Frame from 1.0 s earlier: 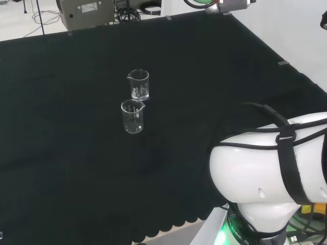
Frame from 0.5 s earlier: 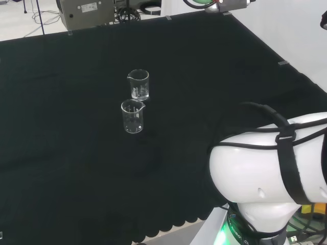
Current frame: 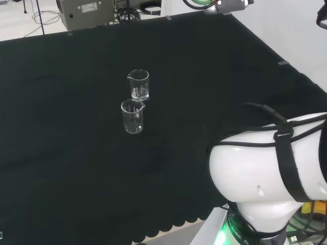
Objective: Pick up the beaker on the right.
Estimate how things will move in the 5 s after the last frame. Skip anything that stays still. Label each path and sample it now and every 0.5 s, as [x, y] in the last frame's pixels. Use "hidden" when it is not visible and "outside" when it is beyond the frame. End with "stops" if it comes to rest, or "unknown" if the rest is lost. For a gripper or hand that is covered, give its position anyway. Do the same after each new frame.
robot's hand: outside outside [167, 2] [168, 26] [154, 32] [151, 50] [147, 57] [141, 66] [140, 70] [141, 74] [138, 78]

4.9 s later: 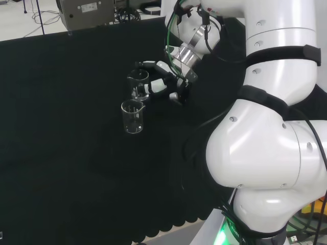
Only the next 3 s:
glass beaker with clear liquid: [139, 85] [139, 85] [139, 85] [139, 85] [141, 81] [148, 65] [156, 62]
robot's hand: [139, 78] [137, 78] [135, 78] [133, 78] [134, 79] [141, 58] [149, 57]

